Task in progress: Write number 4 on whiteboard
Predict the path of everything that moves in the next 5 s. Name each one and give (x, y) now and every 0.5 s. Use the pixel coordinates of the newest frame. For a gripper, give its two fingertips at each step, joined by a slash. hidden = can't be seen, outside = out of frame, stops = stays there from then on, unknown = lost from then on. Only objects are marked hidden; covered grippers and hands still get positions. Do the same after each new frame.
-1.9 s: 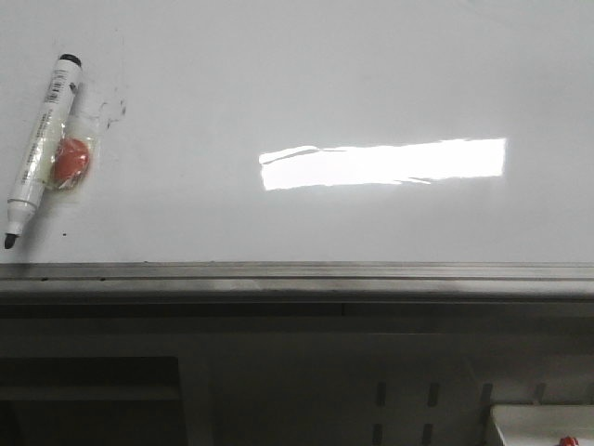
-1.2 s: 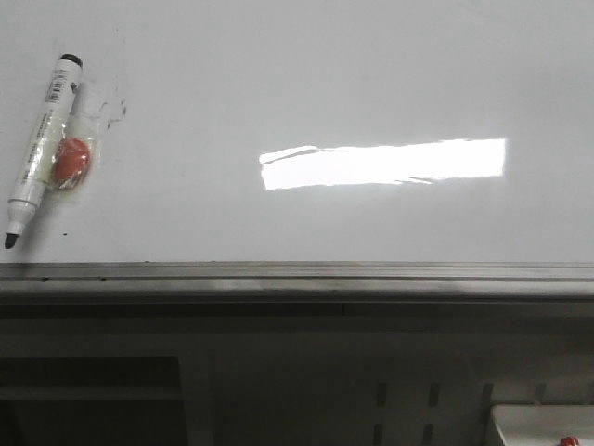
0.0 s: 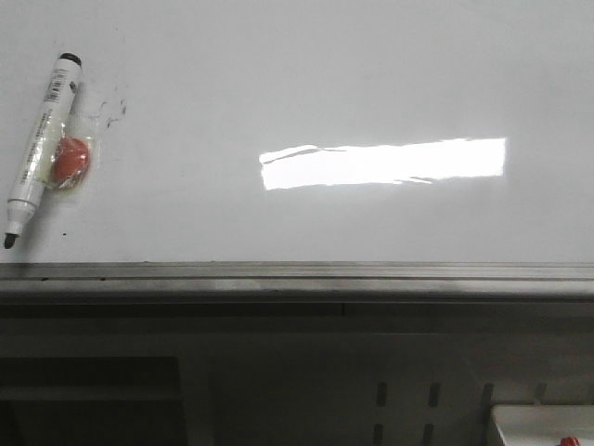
white marker with taped red magnet: (46, 149) (46, 149) (46, 149) (46, 149) (62, 113) (84, 69) (91, 91) (100, 95) (165, 55) (210, 56) (246, 86)
left gripper: outside outside outside (59, 208)/(0, 138) (67, 187)/(14, 129) (71, 162)/(32, 115) (78, 183)/(42, 130) (80, 191)/(46, 138) outside outside outside
right gripper: outside outside outside outside outside (549, 116)/(592, 121) (246, 74)/(335, 78) (124, 50)/(201, 53) outside (225, 37)/(254, 35) (259, 49)/(290, 48)

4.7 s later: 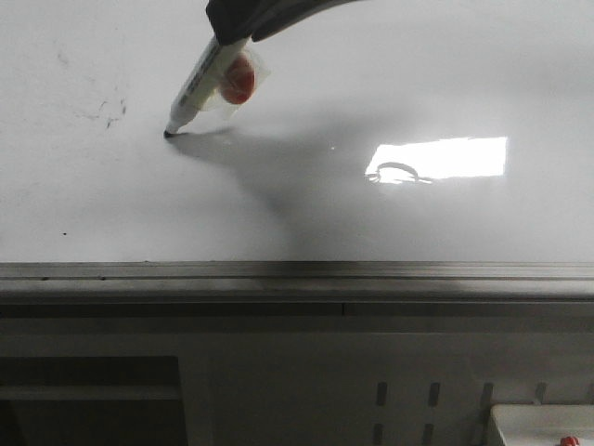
white marker with taped red magnet: (213, 72) (268, 95) (278, 95) (239, 114) (193, 157) (122, 125) (93, 104) (65, 108) (57, 143) (53, 145) (51, 148)
left gripper: outside outside outside outside outside (112, 185)/(76, 128) (90, 163)/(60, 134) (70, 152)/(29, 107) (74, 166)/(25, 75) (76, 165)/(26, 78) outside
right gripper: (225, 37)/(254, 35) (283, 56)/(313, 56) (293, 55)/(324, 55) (248, 76)/(281, 75) (194, 120)/(234, 117) (130, 93)/(181, 89) outside outside outside outside outside

